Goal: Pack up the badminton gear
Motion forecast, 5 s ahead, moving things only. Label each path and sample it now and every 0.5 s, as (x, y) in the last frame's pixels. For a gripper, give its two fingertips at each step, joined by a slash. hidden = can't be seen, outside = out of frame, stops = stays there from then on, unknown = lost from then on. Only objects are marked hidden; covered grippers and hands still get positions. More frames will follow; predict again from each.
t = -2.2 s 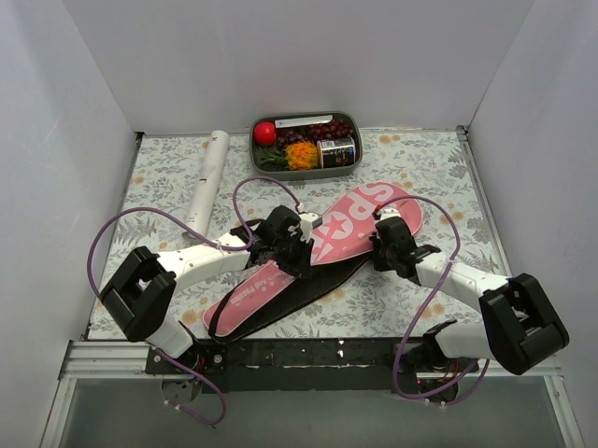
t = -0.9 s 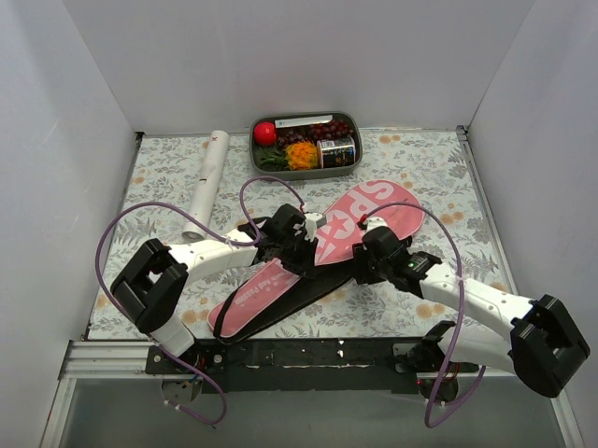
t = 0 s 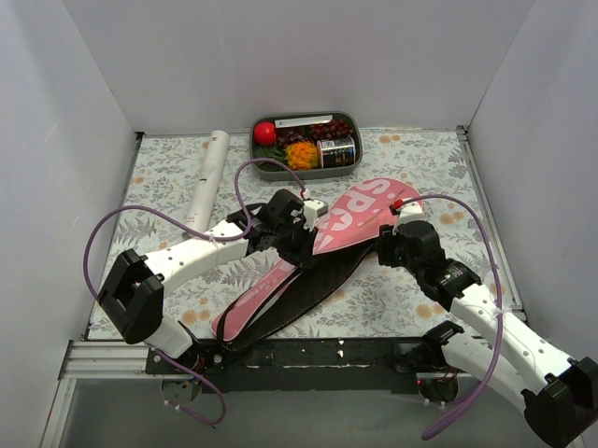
pink badminton racket bag: (320, 259) (319, 259) (318, 259) (318, 259) (325, 255) (332, 252) (339, 249) (340, 245) (341, 241) (339, 232) (335, 229)
robot's left gripper: (311, 265)/(313, 266) (307, 265)/(309, 266) (305, 264)/(308, 266) (305, 263)/(307, 264) (306, 265)/(308, 267) (310, 273)/(312, 274) (316, 261)/(327, 266) (316, 257)/(328, 264) (327, 263)/(335, 267) (326, 242)/(333, 245) (322, 239)/(329, 242)
robot's right gripper: (377, 246)/(389, 243) (379, 248)/(391, 245) (374, 246)/(384, 243) (376, 237)/(376, 237) (375, 242)/(375, 242) (357, 271)/(357, 271) (322, 293)/(322, 293) (334, 281)/(341, 278) (364, 269)/(376, 269) (367, 274)/(379, 273) (365, 263)/(377, 261)

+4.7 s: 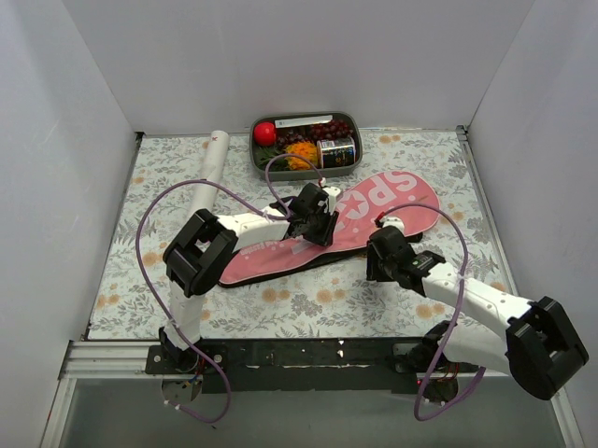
pink badminton racket bag: (335, 229) (335, 229) (334, 228) (333, 227) (333, 227) (334, 229) (332, 232) (340, 237) (346, 242) (362, 241) (376, 241)
robot's left gripper: (323, 239)/(330, 243) (322, 239)/(329, 242) (321, 239)/(328, 242) (320, 237)/(327, 241) (320, 237)/(326, 240) (320, 240)/(326, 243) (316, 241)/(328, 245) (293, 235)/(314, 247) (296, 259)/(309, 268) (317, 261)/(319, 262) (329, 258)/(331, 259)
robot's right gripper: (368, 271)/(380, 270) (362, 261)/(373, 259) (358, 254)/(368, 252) (361, 251)/(361, 251) (360, 252)/(360, 252) (327, 264)/(327, 264) (311, 267)/(311, 267) (331, 275)/(331, 275) (339, 281)/(339, 281) (341, 282)/(341, 282) (327, 289)/(327, 289)

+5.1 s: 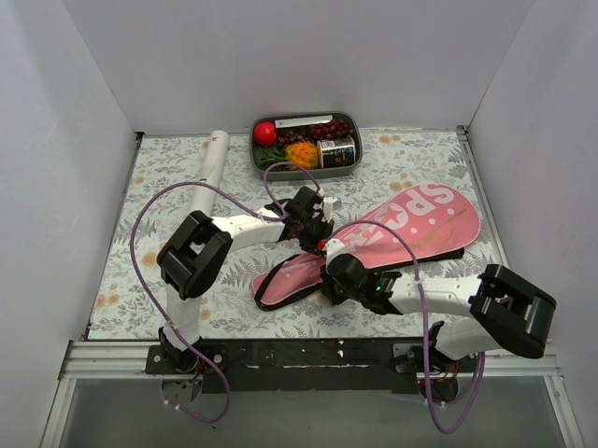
pink badminton racket bag: (378, 241) (380, 261) (394, 265) (413, 266) (414, 266) (411, 261) (356, 232) (350, 230) (346, 230) (340, 227) (334, 227)
robot's left gripper: (330, 259)/(332, 259) (322, 259)/(338, 265) (335, 261)/(354, 276) (372, 255)/(389, 275) (378, 255)/(388, 267) (380, 259)/(382, 260) (334, 234)/(336, 234) (327, 230)/(329, 230) (323, 229)/(325, 228) (316, 226)/(318, 226) (294, 207)/(322, 208)
robot's right gripper: (321, 291)/(321, 291) (301, 304)/(301, 304) (311, 309)/(311, 309) (314, 311)/(314, 311) (315, 311)/(315, 311) (301, 318)/(301, 318) (293, 325)/(293, 325) (277, 331)/(277, 331) (267, 327)/(267, 327) (285, 307)/(309, 291) (331, 264)/(363, 254)

